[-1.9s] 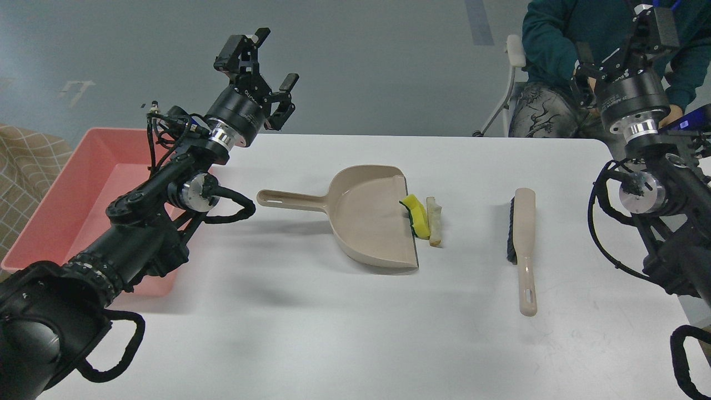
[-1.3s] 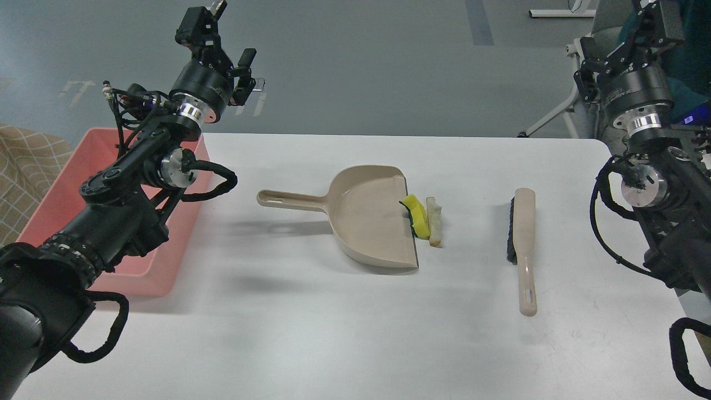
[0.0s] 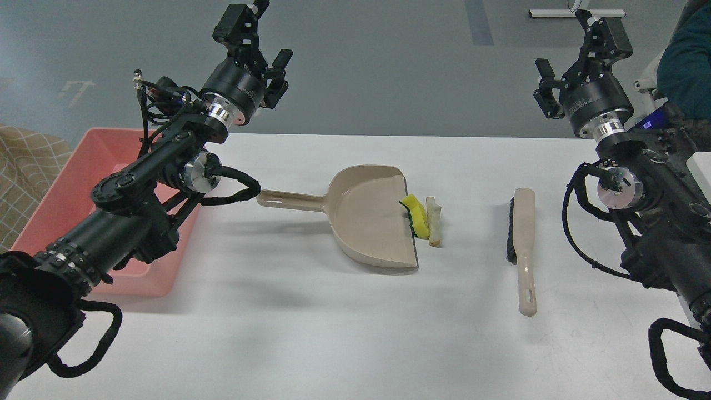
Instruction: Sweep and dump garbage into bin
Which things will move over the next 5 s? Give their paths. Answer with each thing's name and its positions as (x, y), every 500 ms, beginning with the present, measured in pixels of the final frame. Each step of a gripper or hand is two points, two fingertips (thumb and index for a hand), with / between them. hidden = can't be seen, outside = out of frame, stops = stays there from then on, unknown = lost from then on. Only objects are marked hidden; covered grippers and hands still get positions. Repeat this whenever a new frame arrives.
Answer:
robot's left gripper: (262, 1)/(285, 48) outside/(286, 39) (264, 17)/(275, 66) (292, 140)/(281, 162) (302, 199)/(284, 214) (318, 201)/(301, 220) (292, 187)/(278, 210) (295, 180)/(287, 192) (289, 193)/(289, 193) stops
robot's right gripper: (581, 13)/(542, 58) (570, 14)/(532, 59) (560, 19)/(524, 64) (561, 18)/(525, 63) (560, 19)/(524, 64) (563, 19)/(526, 63) (563, 18)/(527, 63) (562, 18)/(526, 63) (561, 17)/(525, 62) (567, 23)/(536, 69) (571, 134)/(581, 171)

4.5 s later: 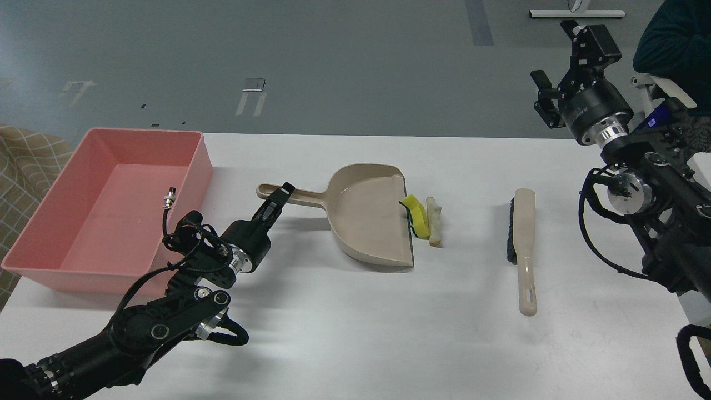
beige hand brush: (523, 246) (523, 246) (523, 246) (523, 246) (523, 246) (523, 246) (520, 240) (516, 234) (474, 236) (448, 224) (501, 218)
yellow sponge: (416, 217) (416, 217) (410, 217) (412, 216) (412, 216) (412, 216) (413, 216) (413, 216) (407, 215) (374, 215) (352, 204)
piece of bread: (434, 221) (434, 221) (434, 221) (434, 221) (434, 221) (434, 221) (434, 221) (434, 221) (429, 221) (399, 220) (381, 209)
robot's right gripper: (565, 26)/(537, 73) (573, 148)/(586, 182) (559, 247)/(589, 268) (513, 264)/(543, 281) (508, 272)/(530, 283) (513, 275)/(528, 284) (521, 283)/(521, 283) (524, 270)/(524, 270) (468, 275)/(468, 275) (418, 270)/(418, 270) (521, 247)/(521, 247)

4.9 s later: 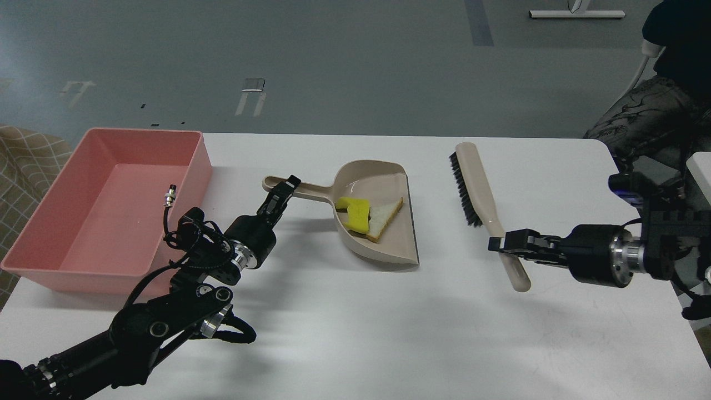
beige dustpan: (361, 208) (351, 153) (221, 88) (97, 106) (34, 148) (17, 86) (112, 94) (239, 149) (359, 201) (358, 206) (356, 211)
beige hand brush: (484, 210) (573, 255) (568, 252) (561, 250) (554, 249) (549, 247) (547, 246) (547, 246) (548, 246) (544, 241) (540, 236)
yellow sponge: (354, 213) (342, 165) (212, 104) (98, 130) (72, 181) (100, 186) (109, 191) stops
piece of bread: (382, 219) (374, 167) (250, 104) (141, 125) (134, 200) (133, 215) stops
human hand on the left: outside outside outside outside outside outside outside outside (709, 45)/(709, 60) (696, 90)/(693, 108) (680, 131)/(674, 153)
robot's left gripper: (294, 184)/(294, 184) (267, 138)/(267, 138) (107, 68)/(107, 68) outside outside outside (50, 7)/(50, 7) (274, 115)/(274, 115) (293, 157)/(293, 157) (298, 147)/(285, 175) (305, 184)/(289, 207)
robot's right gripper: (490, 250)/(490, 250) (574, 292)/(574, 292) (568, 288)/(568, 288) (561, 287)/(561, 287) (555, 286)/(555, 286) (551, 287)/(551, 287) (545, 282)/(545, 282) (550, 281)/(550, 281) (549, 282)/(549, 282) (547, 283)/(547, 283) (540, 274)/(540, 274)

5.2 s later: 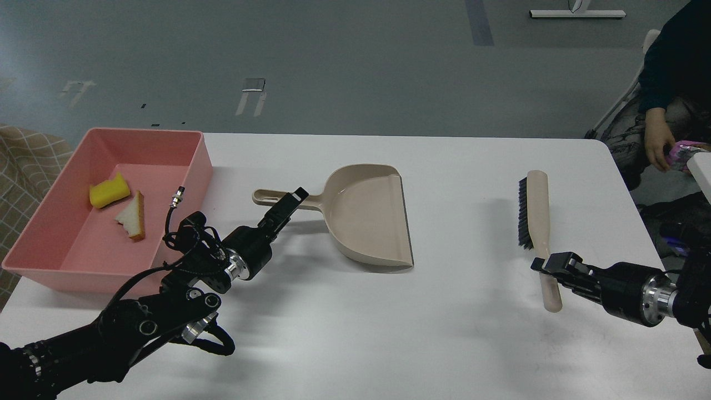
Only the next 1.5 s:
beige hand brush: (539, 234) (532, 241) (517, 251) (509, 251)
robot's left gripper: (303, 192)/(287, 215) (302, 197)/(288, 219) (294, 196)/(280, 217) (258, 180)/(246, 201)
robot's right gripper: (538, 269)/(538, 269) (531, 272)/(536, 278) (528, 264)/(553, 289) (591, 211)/(617, 242)

